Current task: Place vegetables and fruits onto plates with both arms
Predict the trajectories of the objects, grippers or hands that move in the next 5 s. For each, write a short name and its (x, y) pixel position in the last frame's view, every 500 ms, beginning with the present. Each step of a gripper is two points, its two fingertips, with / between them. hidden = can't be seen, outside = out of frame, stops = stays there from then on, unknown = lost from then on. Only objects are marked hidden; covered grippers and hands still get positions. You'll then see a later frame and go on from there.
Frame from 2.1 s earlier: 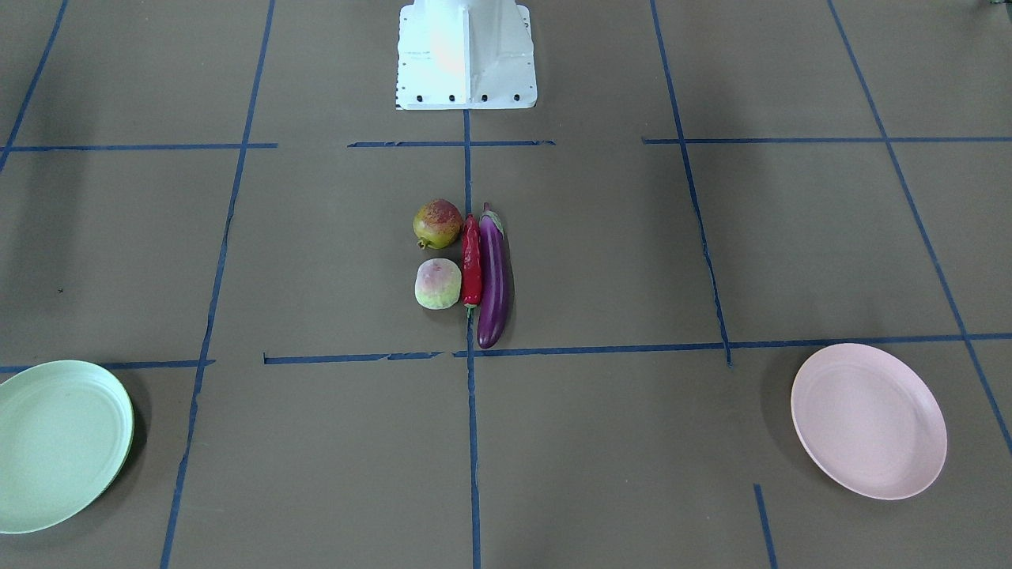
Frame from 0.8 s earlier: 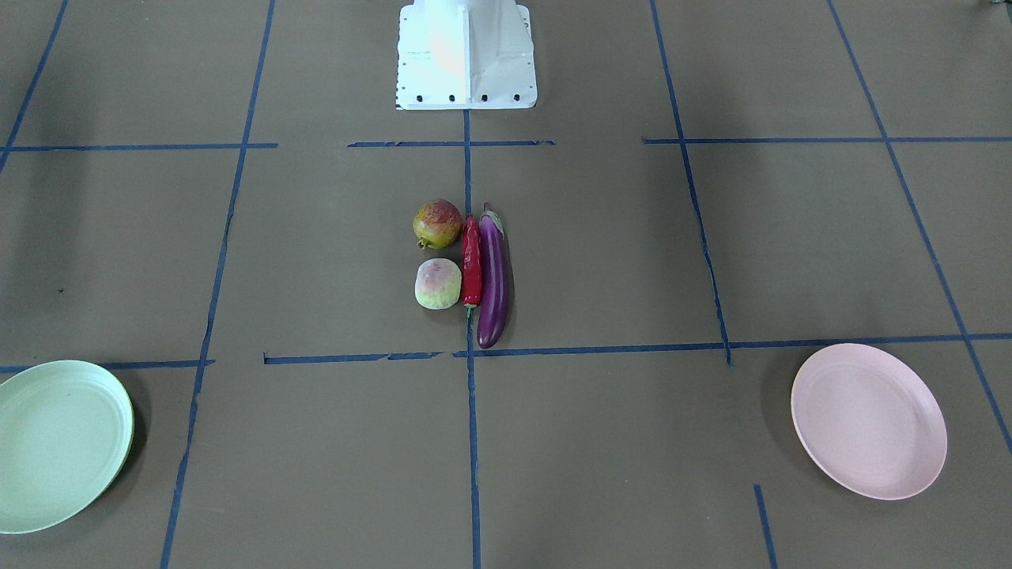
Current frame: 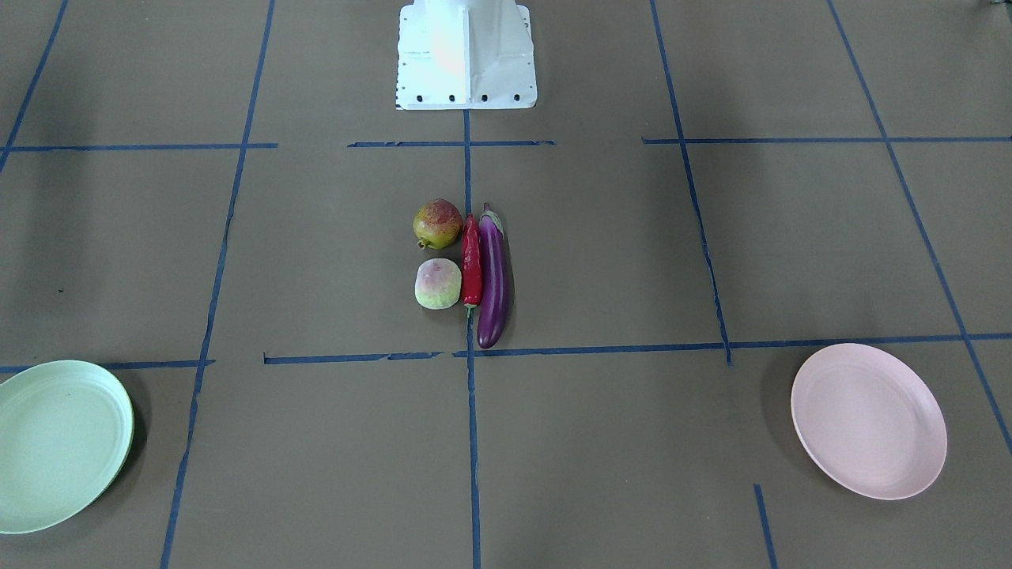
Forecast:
red-green pomegranate: (438, 224) (438, 224) (438, 224) (438, 224) (438, 224) (438, 224) (419, 224) (369, 223) (319, 222) (232, 263) (117, 335)
robot's left gripper: outside outside outside outside outside outside outside outside outside (1010, 204)/(944, 187) (811, 229)/(752, 210)
robot's right gripper: outside outside (145, 188)/(85, 201) (341, 183)/(286, 182) (447, 201)/(396, 189) (463, 215)/(414, 200) (468, 231)/(421, 216) (444, 224)/(405, 213) (367, 207)/(324, 198) (244, 261)/(192, 254) (133, 343)/(74, 341)

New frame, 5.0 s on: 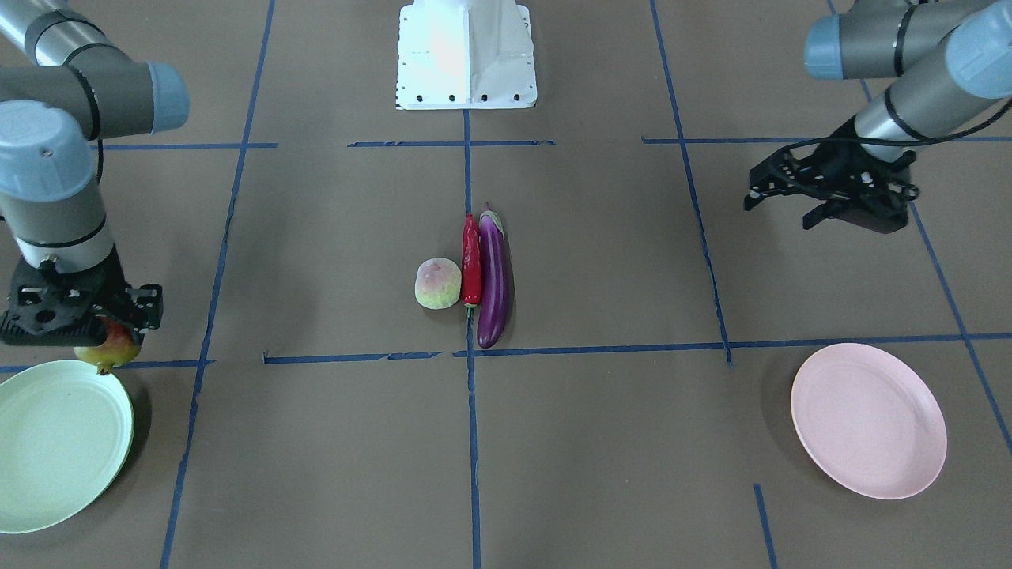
red-green pomegranate: (106, 341) (79, 359) (52, 376) (30, 392) (27, 402) (25, 409) stops
purple eggplant: (493, 277) (493, 277) (493, 277) (493, 277) (493, 277) (518, 286) (627, 328) (735, 370) (852, 413) (892, 417) (932, 422)
robot's left gripper: (791, 229)/(732, 210) (637, 231)/(580, 217) (572, 226)/(520, 217) (534, 228)/(490, 221) (520, 228)/(482, 222) (508, 226)/(490, 223) (570, 262)/(555, 262) (719, 318)/(706, 322) (850, 363)/(835, 369) (899, 374)/(881, 379) (925, 368)/(867, 382)
robot's right gripper: (122, 351)/(63, 350) (68, 399)/(9, 400) (66, 406)/outside (59, 396)/outside (74, 379)/(5, 384) (107, 369)/(42, 370) (237, 310)/(181, 304) (323, 271)/(269, 264) (387, 251)/(333, 243) (428, 241)/(376, 232) (454, 261)/(401, 249)

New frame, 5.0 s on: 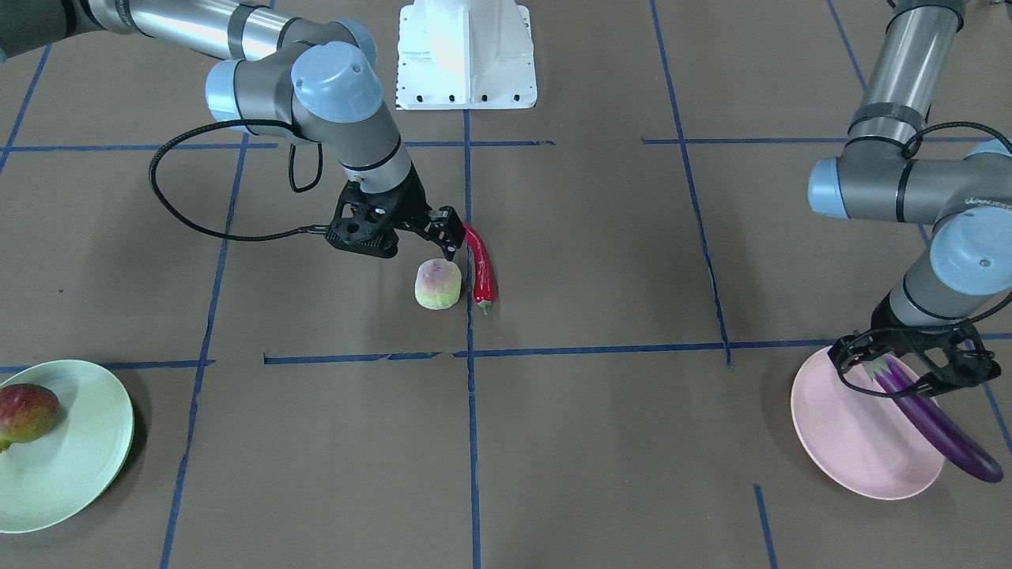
pale green-pink peach: (438, 283) (438, 283) (438, 283) (387, 303) (281, 344) (191, 381) (106, 418) (20, 455) (33, 460) stops
purple eggplant: (936, 422) (928, 425) (920, 427) (914, 427) (911, 424) stops
red chili pepper: (481, 261) (481, 261) (481, 261) (481, 261) (481, 261) (481, 261) (481, 261) (481, 261) (482, 266) (570, 302) (719, 358)
robot's left gripper: (929, 367)/(865, 382) (928, 366)/(864, 382) (925, 366)/(860, 381) (864, 354)/(801, 365) (700, 308)/(641, 312) (602, 273)/(545, 271) (554, 262)/(497, 259) (524, 268)/(472, 267) (506, 270)/(468, 269) (551, 310)/(536, 311) (752, 386)/(736, 392)
robot's right gripper: (456, 263)/(403, 251) (464, 277)/(412, 265) (468, 289)/(417, 275) (453, 293)/(412, 283) (336, 335)/(290, 328) (152, 410)/(98, 400) (59, 445)/(4, 433) (58, 453)/(3, 441) (66, 455)/outside (78, 429)/(11, 418) (75, 382)/(14, 370)

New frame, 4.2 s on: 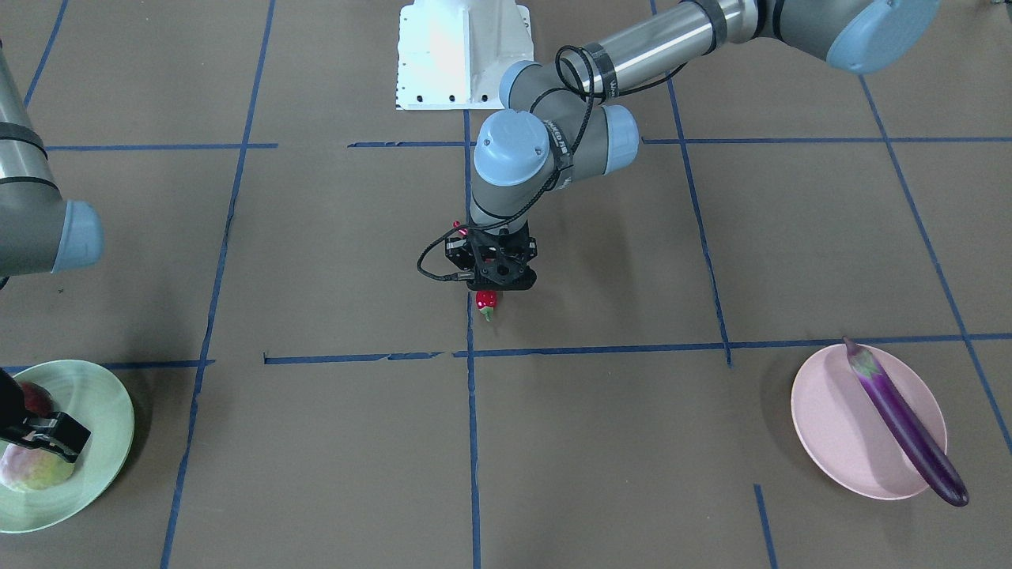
red chili pepper: (482, 269) (632, 325) (782, 381) (861, 412) stops
robot's left gripper: (498, 277)/(483, 277) (627, 338)/(610, 341) (838, 415)/(821, 422) (906, 438)/(886, 443) (922, 426)/(856, 438) (1005, 408)/(930, 409) outside outside outside outside outside
robot's right gripper: (72, 452)/(0, 440) (78, 407)/(15, 396) (73, 372)/(13, 360) (83, 366)/(24, 353) (76, 362)/(19, 348) outside outside outside outside outside outside

